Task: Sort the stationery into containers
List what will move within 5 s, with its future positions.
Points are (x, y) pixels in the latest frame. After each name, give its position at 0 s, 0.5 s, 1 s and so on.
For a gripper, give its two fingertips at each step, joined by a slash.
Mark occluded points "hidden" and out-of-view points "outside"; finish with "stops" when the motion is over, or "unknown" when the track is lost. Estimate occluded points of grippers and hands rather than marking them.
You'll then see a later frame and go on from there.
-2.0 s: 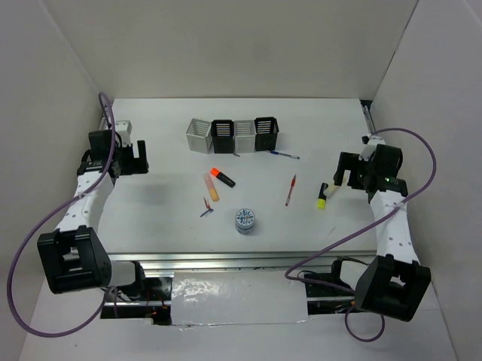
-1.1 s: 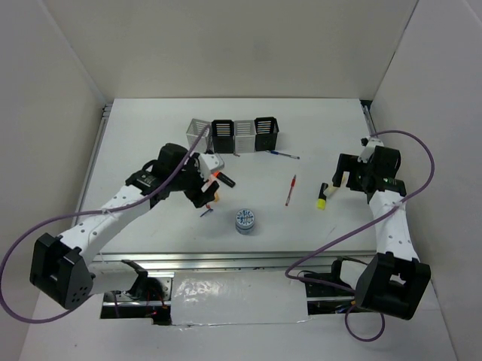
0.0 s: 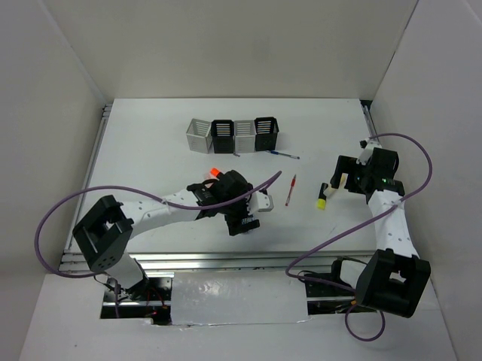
round blue-and-white tub: (245, 220) (244, 221) (233, 204) (198, 143) (191, 130) (194, 123) (196, 125) (197, 127) (197, 130) stops
robot's left gripper: (244, 207)/(247, 230) (246, 208)/(249, 227) (229, 187)/(237, 202) (181, 123)/(198, 132) (180, 117)/(197, 124) (185, 108)/(202, 115) (188, 113)/(204, 121) (189, 115)/(205, 122) (188, 119)/(205, 124) (190, 124)/(206, 129) (190, 124)/(206, 129)

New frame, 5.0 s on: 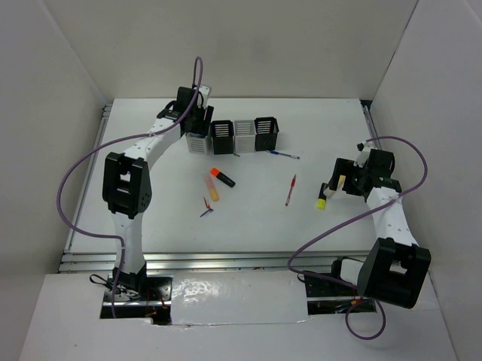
robot's left gripper: (190, 124)/(206, 129) (188, 117)/(208, 123) (186, 107)/(198, 111) (175, 145)/(196, 153) (170, 150)/(191, 156) (193, 175)/(201, 182) (205, 193)/(206, 196) (206, 209)/(208, 212) (207, 212)/(209, 215) (210, 209)/(214, 215) (216, 207)/(219, 213)
robot's right gripper: (330, 184)/(352, 189) (329, 184)/(352, 189) (329, 184)/(352, 189) (327, 185)/(348, 188) (298, 182)/(314, 182) (285, 184)/(299, 184) (291, 181)/(306, 180) (294, 177)/(309, 177) stops

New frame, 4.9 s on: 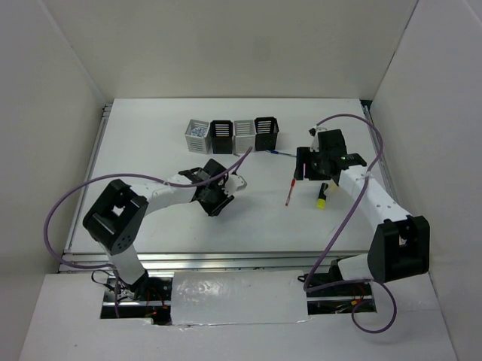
blue pen cap: hidden (214, 214) (219, 178) (222, 147) (224, 144) (229, 146) (236, 150) (243, 155) (236, 171) (230, 183) (230, 184)
robot's left gripper: (214, 208)/(218, 214) (218, 209)/(219, 211) (223, 172)/(225, 173) (223, 136)/(225, 136) (226, 137)/(228, 137) (229, 135)/(231, 135) (221, 137)/(234, 134) (202, 130)/(207, 136) (224, 168)/(224, 177) (228, 176)/(227, 187) (230, 182)/(229, 190)
robot's right gripper: (295, 176)/(312, 176) (296, 175)/(312, 175) (305, 154)/(316, 152) (252, 151)/(260, 148) (227, 152)/(235, 150) (225, 149)/(228, 149) (230, 148)/(230, 148) (244, 166)/(244, 166) (236, 189)/(236, 189) (233, 193)/(233, 193) (232, 195)/(232, 195)

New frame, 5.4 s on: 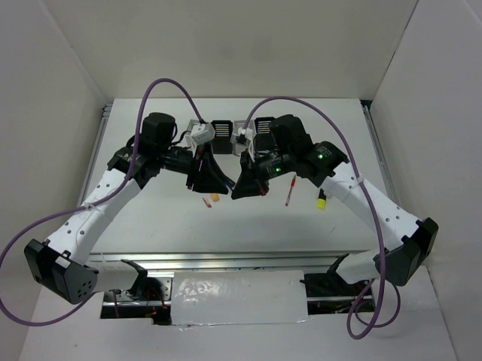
blue pen cap: (229, 185) (229, 186) (223, 181) (218, 176) (219, 176) (220, 176) (221, 176) (222, 176) (222, 177) (222, 177) (217, 175)
blue pen: hidden hidden (283, 154) (283, 154) (283, 154) (283, 154) (283, 154) (283, 154) (284, 156) (284, 159) (264, 187)
robot's left gripper: (230, 183)/(229, 190) (230, 185)/(230, 187) (221, 176)/(221, 178) (218, 172)/(219, 173) (219, 171)/(219, 173) (220, 172)/(220, 173) (221, 171)/(221, 173) (222, 172)/(223, 173) (223, 172)/(223, 174) (223, 172)/(223, 173) (217, 169)/(218, 171)
robot's right gripper: (231, 195)/(231, 195) (231, 195)/(231, 195) (249, 172)/(257, 160) (305, 159)/(310, 153) (302, 150)/(306, 143) (295, 150)/(298, 143) (293, 156)/(296, 149) (293, 157)/(296, 151) (294, 157)/(295, 154) (296, 165)/(297, 164) (271, 178)/(271, 177)

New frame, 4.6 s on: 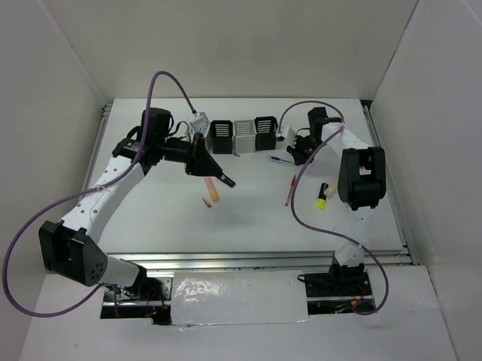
blue pen cap: (222, 177) (216, 175) (214, 174) (214, 174) (211, 176) (206, 181) (204, 181) (203, 177) (202, 179) stops
blue pen: (284, 160) (260, 192) (253, 212) (253, 215) (253, 215) (245, 196) (239, 190) (233, 201) (229, 207) (226, 206) (224, 204)
robot's left gripper: (223, 172)/(223, 173) (216, 169)/(216, 170) (213, 169)/(214, 170) (213, 169)/(214, 170) (212, 170)/(213, 171) (198, 176)/(199, 177) (202, 178)/(202, 178) (199, 174)/(200, 173) (199, 177)/(200, 176) (199, 179)/(199, 178) (199, 181)/(199, 180)
robot's right gripper: (296, 164)/(296, 163) (268, 189)/(268, 188) (269, 214)/(269, 213) (267, 222)/(268, 214) (267, 217)/(267, 217) (259, 196)/(259, 196) (250, 199)/(250, 199) (247, 211)/(247, 211) (245, 215)/(245, 215) (241, 216)/(241, 216) (239, 213)/(239, 213)

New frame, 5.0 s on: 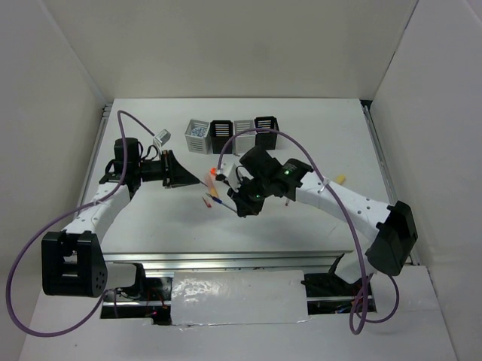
blue pen cap: (202, 183) (205, 183) (206, 183) (206, 185) (203, 181) (204, 185) (204, 185) (207, 186) (210, 190) (212, 191) (208, 190)
robot's left gripper: (199, 181)/(199, 180) (202, 181)/(202, 181) (203, 182)/(204, 181) (203, 183)/(204, 182) (200, 179)/(201, 178) (201, 184)/(202, 184) (201, 182)/(201, 181) (203, 183)/(203, 182) (208, 186)/(209, 186) (212, 190)/(212, 190) (208, 186)/(208, 185)
robot's right gripper: (239, 213)/(239, 213) (238, 210)/(238, 210) (239, 209)/(239, 209) (239, 209)/(239, 209) (240, 209)/(240, 209) (239, 209)/(239, 209) (239, 209)/(239, 209) (239, 209)/(239, 209) (239, 209)/(239, 209) (240, 212)/(240, 212) (238, 203)/(238, 203)

